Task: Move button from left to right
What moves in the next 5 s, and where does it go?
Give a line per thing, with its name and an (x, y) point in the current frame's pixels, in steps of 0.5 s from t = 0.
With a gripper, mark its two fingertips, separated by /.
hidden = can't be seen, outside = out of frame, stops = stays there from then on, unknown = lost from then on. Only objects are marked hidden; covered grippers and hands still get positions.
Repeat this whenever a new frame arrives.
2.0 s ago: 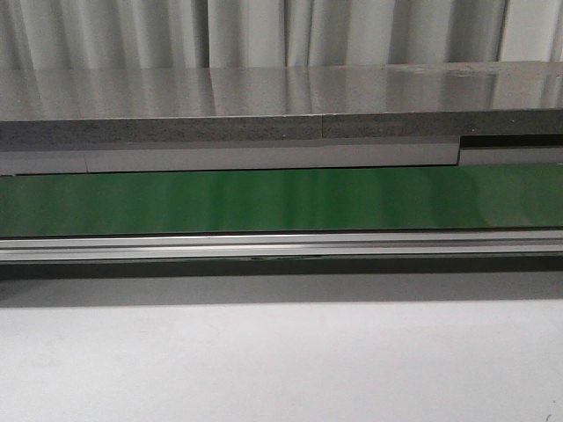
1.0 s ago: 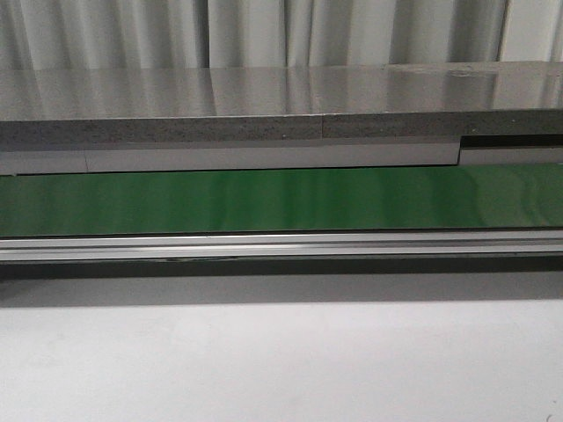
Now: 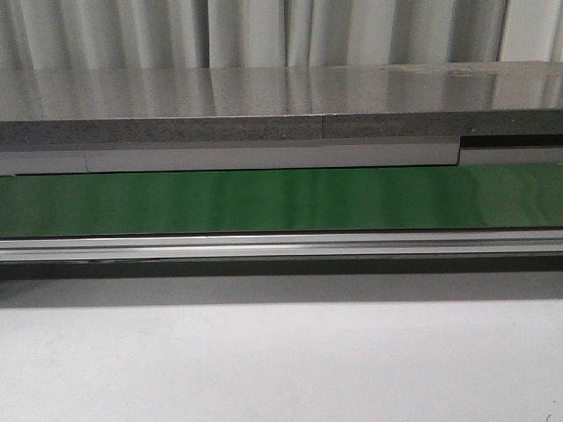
yellow-capped black push button: hidden hidden hidden hidden hidden hidden hidden (80, 186) (119, 185) (159, 184) (199, 183)

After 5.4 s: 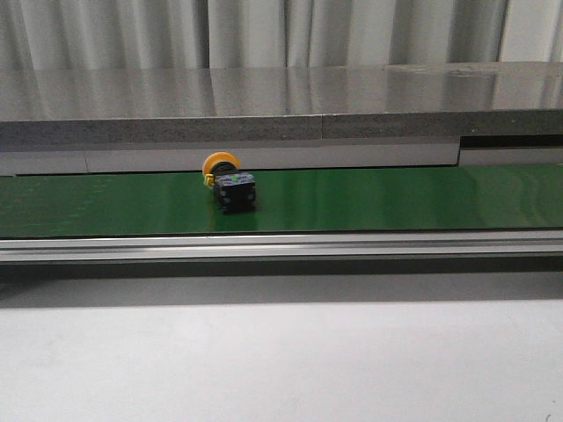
yellow-capped black push button: (230, 182) (267, 181) (302, 181) (331, 181) (362, 180) (395, 180) (411, 181) (483, 124) hidden hidden hidden
robot's right gripper: outside outside outside outside (457, 89)/(523, 86) (378, 165)/(429, 158) (400, 200)/(428, 191) (434, 136)/(465, 128) outside outside outside

